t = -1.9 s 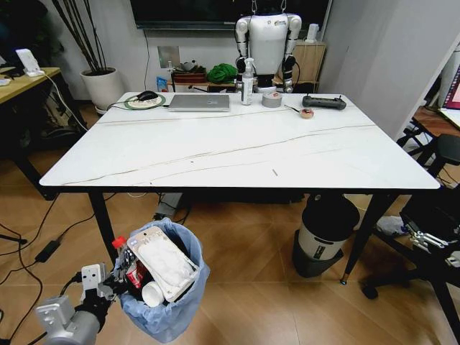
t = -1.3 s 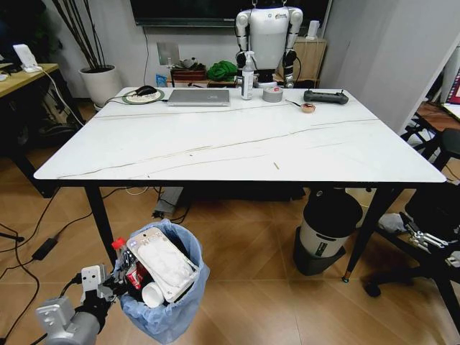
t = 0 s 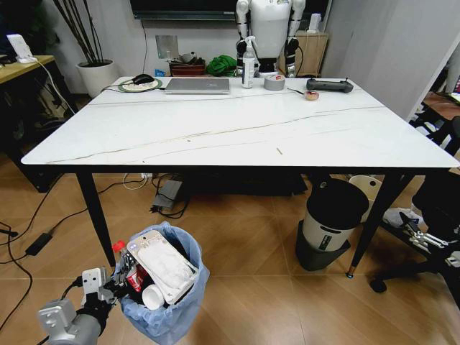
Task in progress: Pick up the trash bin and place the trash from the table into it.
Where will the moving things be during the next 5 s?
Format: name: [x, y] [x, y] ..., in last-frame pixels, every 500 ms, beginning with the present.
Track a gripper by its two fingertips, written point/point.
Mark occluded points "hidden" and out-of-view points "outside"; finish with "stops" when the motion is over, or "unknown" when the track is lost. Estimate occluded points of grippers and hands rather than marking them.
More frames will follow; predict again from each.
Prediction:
robot's left gripper: [127, 265]/[127, 265] [128, 265]/[128, 265] [128, 266]/[128, 266] [128, 267]/[128, 267] [128, 267]/[128, 267] [128, 267]/[128, 267] [128, 268]/[128, 268] [128, 269]/[128, 269] [127, 269]/[127, 269] [125, 272]/[125, 272] [125, 275]/[125, 275]

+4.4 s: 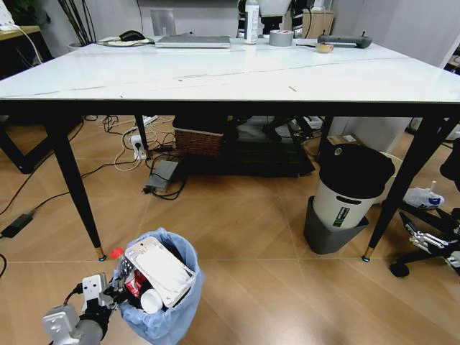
robot's left gripper: [125, 271]/[125, 271] [125, 275]/[126, 275] [124, 273]/[124, 272] [126, 273]/[126, 273] [126, 273]/[126, 273] [127, 274]/[127, 274] [128, 275]/[128, 275] [128, 275]/[128, 275] [124, 276]/[132, 273] [110, 288]/[133, 279] [104, 293]/[133, 283]

